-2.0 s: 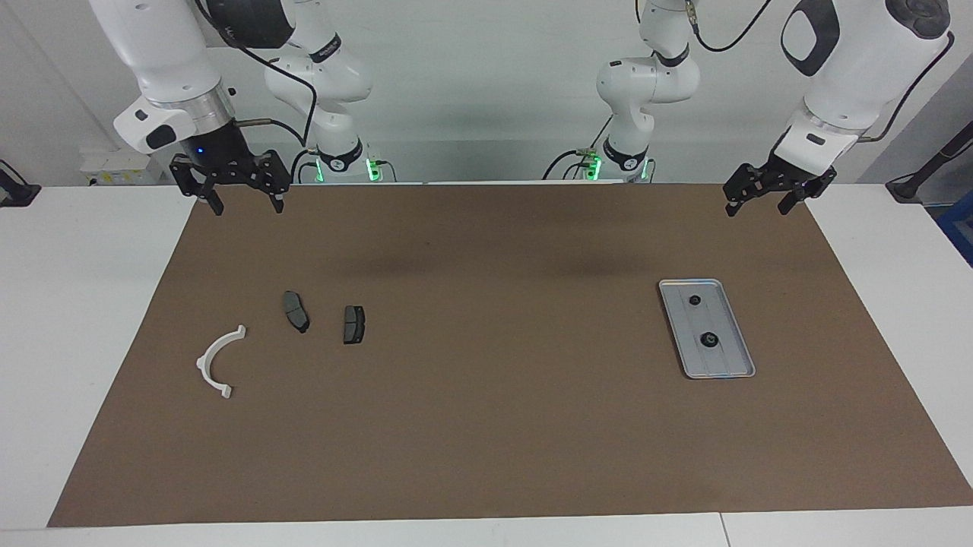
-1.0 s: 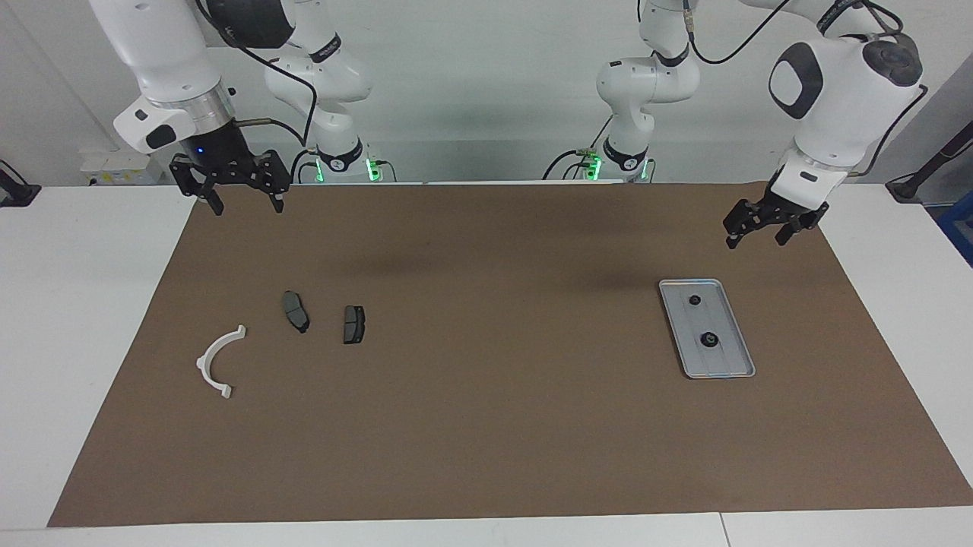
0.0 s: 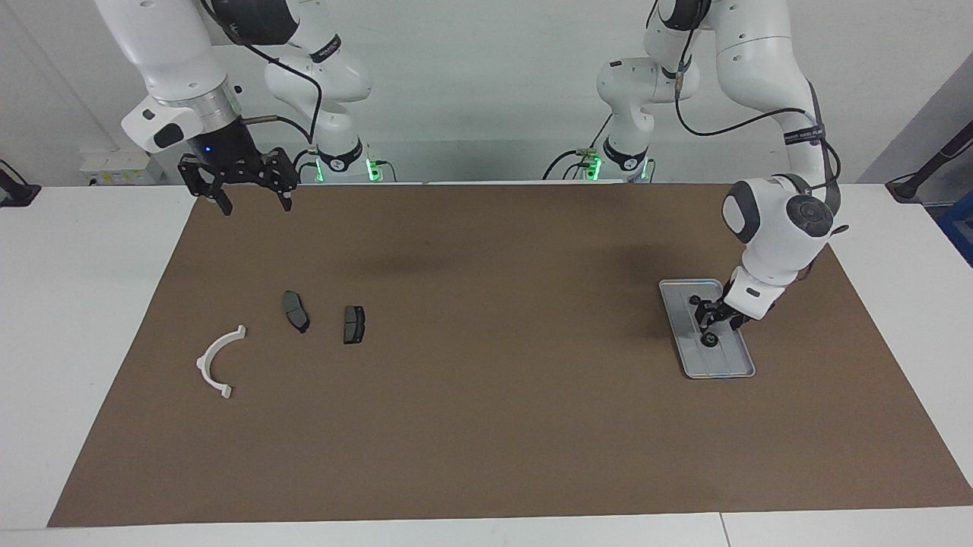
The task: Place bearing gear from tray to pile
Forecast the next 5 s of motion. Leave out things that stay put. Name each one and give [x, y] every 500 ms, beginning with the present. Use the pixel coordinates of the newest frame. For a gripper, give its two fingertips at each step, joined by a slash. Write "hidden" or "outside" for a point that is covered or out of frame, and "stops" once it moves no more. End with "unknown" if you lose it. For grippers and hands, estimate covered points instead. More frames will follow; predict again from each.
larger black bearing gear: [708, 339] [708, 339] [708, 339] [706, 339] [666, 335] [558, 329] [523, 333] stops
robot's left gripper: [705, 332]/[734, 328] [703, 341]/[731, 337] [703, 344]/[727, 341] [706, 346]/[720, 344] [669, 345]/[683, 341] [552, 334]/[566, 327] [522, 341]/[535, 334] [518, 345]/[534, 335] [582, 339]/[619, 321] [672, 323]/[709, 318] [684, 305]/[716, 305]
robot's right gripper: [231, 211]/[287, 208] [236, 211]/[291, 207] [236, 211]/[291, 207] [236, 211]/[291, 207] [236, 211]/[291, 207] [237, 211]/[292, 207] [237, 211]/[293, 207] [237, 211]/[293, 207] [239, 211]/[294, 206] [328, 205]/[378, 209] [431, 245]/[475, 256]

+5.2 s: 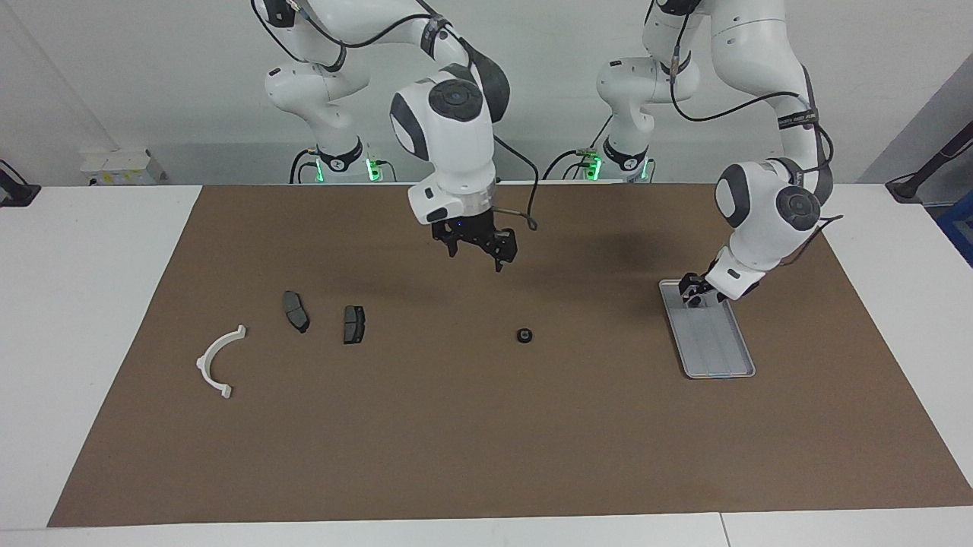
larger black bearing gear: [525, 336] [525, 336] [525, 336] [525, 336] [525, 336] [525, 336] [525, 336] [525, 336] [497, 333] [376, 332] [298, 359]
smaller black bearing gear: [695, 299] [695, 299] [695, 299] [695, 299] [695, 299] [695, 299] [697, 300] [701, 302] [690, 305] [617, 309] [551, 326]
robot's left gripper: [688, 301]/[720, 300] [692, 307]/[715, 305] [686, 304]/[709, 301] [687, 303]/[706, 300] [688, 304]/[707, 301] [687, 304]/[706, 301] [691, 304]/[701, 302] [700, 305]/[709, 304] [689, 309]/[698, 306] [618, 311]/[627, 308] [541, 332]/[550, 327]
robot's right gripper: [455, 256]/[497, 269] [498, 298]/[537, 314] [502, 316]/[540, 332] [505, 319]/[542, 335] [508, 324]/[545, 339] [509, 327]/[547, 342] [514, 333]/[538, 343] [516, 336]/[532, 343] [484, 333]/[501, 340] [353, 317]/[377, 317] [278, 371]/[301, 368]

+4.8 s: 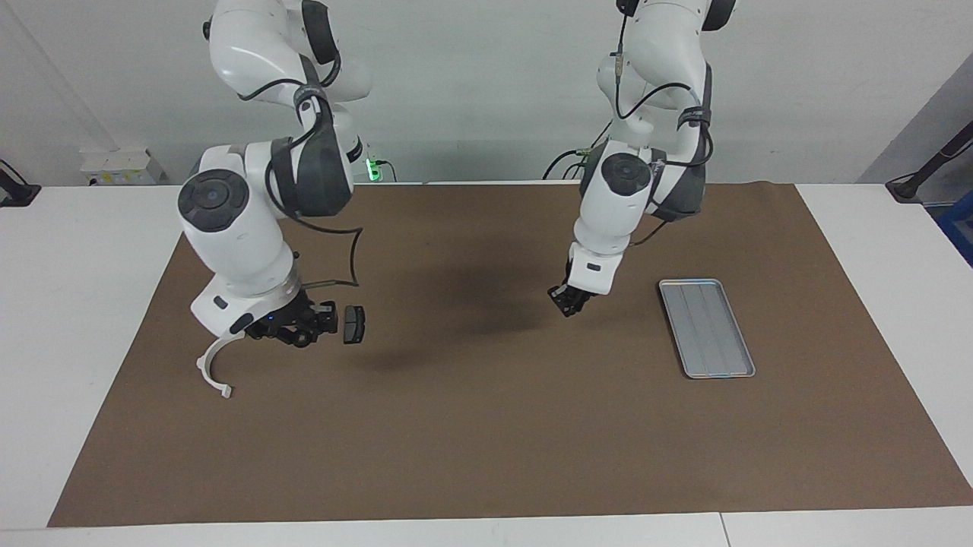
larger black bearing gear: [301, 339] [294, 377] [283, 389] [276, 398] stops
smaller black bearing gear: [567, 311] [536, 339] [528, 343] stops
robot's left gripper: [567, 316]/[576, 311] [537, 344]/[546, 339] [525, 352]/[533, 346] [521, 350]/[529, 345] [517, 353]/[535, 342] [607, 334]/[642, 311] [712, 252]/[753, 235] [735, 229]/[776, 216] [729, 224]/[771, 213] stops
robot's right gripper: [292, 341]/[316, 340] [287, 381]/[309, 378] [270, 399]/[291, 395] [266, 403]/[287, 399] [265, 404]/[297, 397] [301, 373]/[348, 367] [413, 310]/[458, 318] [485, 294]/[525, 308] [504, 321]/[542, 337] [505, 337]/[543, 353] [507, 339]/[538, 353]

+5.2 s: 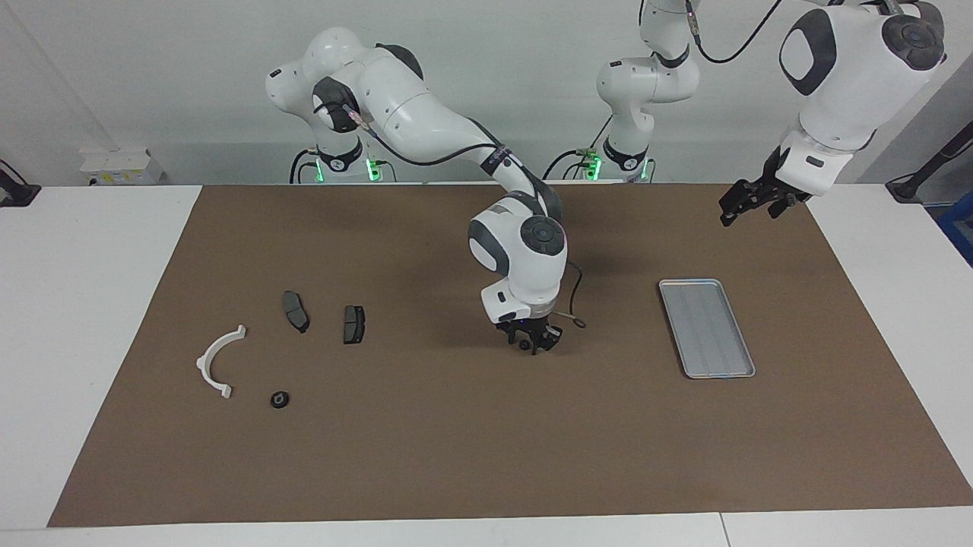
smaller black bearing gear: [523, 345] [522, 345] [445, 360] [351, 382] [339, 403] stops
robot's right gripper: [512, 343]/[534, 352] [517, 345]/[527, 350] [446, 347]/[458, 350] [342, 387]/[355, 386] [335, 406]/[347, 406] [331, 406]/[352, 405] [305, 376]/[355, 373] [281, 346]/[334, 344] [219, 266]/[278, 264] [214, 186]/[273, 185] [217, 186]/[275, 185]

